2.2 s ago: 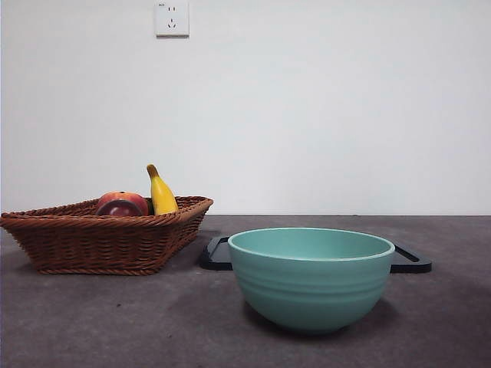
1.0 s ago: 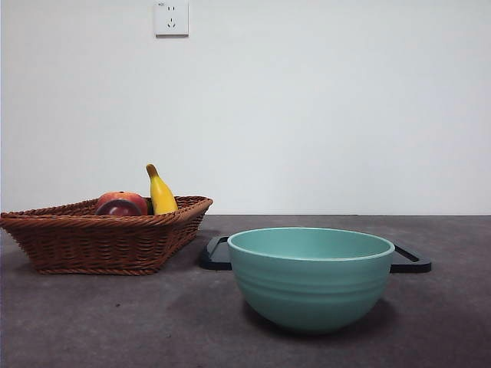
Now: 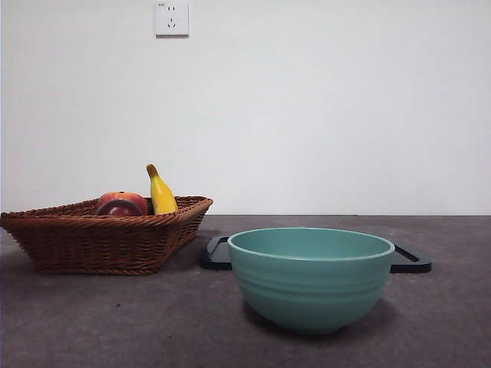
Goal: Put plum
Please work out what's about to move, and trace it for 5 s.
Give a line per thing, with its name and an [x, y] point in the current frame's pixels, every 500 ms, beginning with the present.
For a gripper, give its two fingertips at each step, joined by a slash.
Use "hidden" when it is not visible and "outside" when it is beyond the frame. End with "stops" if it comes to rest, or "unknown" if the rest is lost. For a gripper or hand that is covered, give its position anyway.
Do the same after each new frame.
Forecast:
dark red plum: [119, 222] [119, 222] [119, 222] [119, 222] [119, 222] [119, 222] [118, 217] [126, 178] [218, 85] [308, 192] [312, 247]
left gripper: outside outside outside outside [57, 154]/[114, 137] [83, 210]/[137, 205] [87, 222]/[136, 222] [105, 180]/[148, 176] [194, 98]/[241, 75] [280, 200]/[338, 192] [285, 252]/[338, 254]

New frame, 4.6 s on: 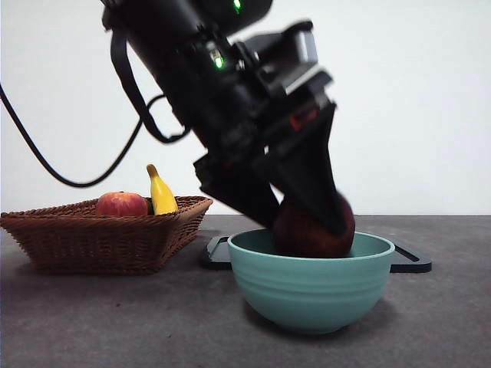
dark red plum: [313, 227] [311, 253] [311, 268] [312, 268] [312, 268] [312, 268] [312, 268] [312, 268] [310, 265] [307, 226] [308, 184]
teal ribbed bowl: [311, 280] [306, 279] [310, 280] [310, 280] [310, 280] [310, 280] [310, 280] [310, 280] [308, 278] [306, 240] [307, 194]
left gripper: [285, 232]/[342, 232] [286, 257]/[337, 260] [290, 248]/[350, 260] [239, 87]/[287, 67] [131, 30]/[157, 0] [65, 57]/[72, 45] [58, 69]/[60, 65] stops
right gripper: outside outside outside outside outside outside [392, 137]/[447, 178] [368, 198]/[408, 218] [344, 254]/[366, 253] [342, 219]/[354, 219] [338, 180]/[347, 182]

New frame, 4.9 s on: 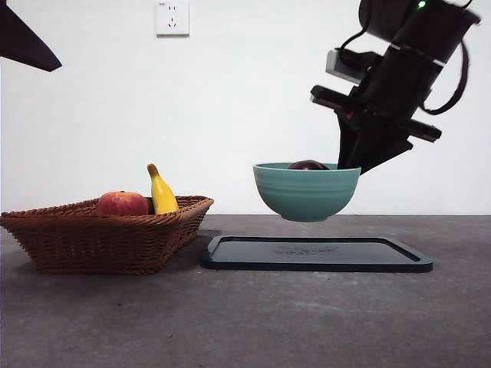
dark red plum: [308, 181] [306, 205] [304, 224] stops
teal ribbed bowl: [307, 192] [305, 215] [303, 233] stops
left gripper: [58, 69]/[61, 64] [58, 69]/[61, 64] [58, 69]/[61, 64] [58, 69]/[61, 64] [58, 69]/[62, 64] [59, 68]/[62, 64] [75, 59]/[78, 54] [131, 41]/[150, 17] [212, 53]/[248, 18] [258, 112]/[297, 88] [279, 179]/[319, 170]
right gripper: [339, 177]/[348, 179] [332, 201]/[346, 203] [334, 191]/[352, 196] [375, 66]/[395, 75] [437, 5]/[455, 23] [472, 21]/[488, 50] stops

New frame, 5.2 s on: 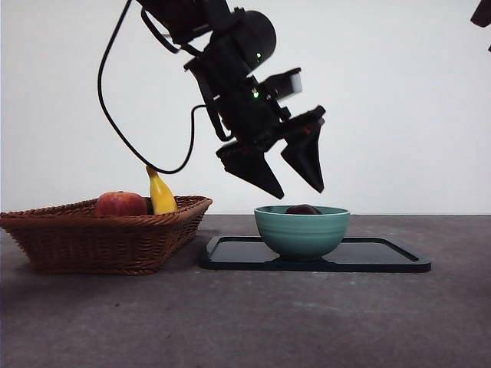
dark red plum: [304, 224] [304, 224] [304, 224] [302, 223] [302, 208] [300, 134] [245, 41] hidden [147, 22] [129, 111] [105, 178]
left gripper: [282, 197]/[322, 191] [285, 222]/[326, 221] [289, 224]/[330, 222] [291, 223]/[325, 222] [290, 204]/[326, 204] [285, 127]/[322, 124] [228, 37]/[264, 27] outside [123, 9]/[172, 6] [109, 100]/[154, 100] [88, 169]/[129, 167]

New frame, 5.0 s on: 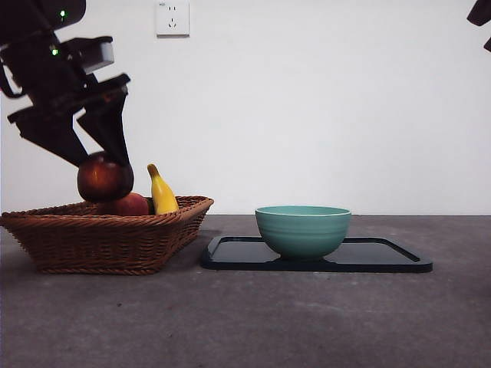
dark red plum: [105, 177] [106, 195] [106, 213] [108, 223] [113, 223] stops
left gripper: [87, 168]/[129, 166] [90, 185]/[130, 185] [91, 203]/[131, 204] [87, 218]/[130, 219] [81, 215]/[130, 212] [90, 129]/[136, 107] [71, 49]/[103, 18] [34, 28]/[41, 19] [27, 27]/[29, 23] stops
right gripper: [469, 21]/[485, 48] [467, 20]/[483, 47] [466, 19]/[483, 47] [466, 19]/[482, 46] [466, 18]/[482, 46] [466, 18]/[482, 46] [466, 18]/[482, 46] [466, 18]/[482, 46] [464, 18]/[481, 45] [414, 33]/[446, 60] [358, 115]/[390, 131]

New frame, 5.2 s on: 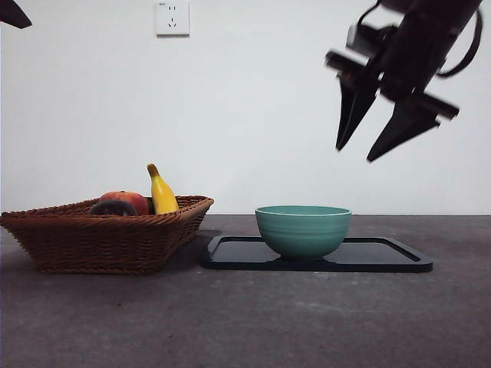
teal ribbed bowl: [303, 233] [303, 232] [307, 201] [331, 88] [334, 169] [317, 260] [309, 279] stops
right gripper: [338, 149]/[369, 160] [329, 213]/[354, 220] [341, 190]/[349, 192] [371, 73]/[382, 78] [372, 146]/[386, 148] [354, 235]/[367, 234] [348, 208]/[365, 210] [356, 114]/[381, 126] [425, 4]/[433, 31] [439, 22]/[445, 28] [430, 4]/[438, 16]

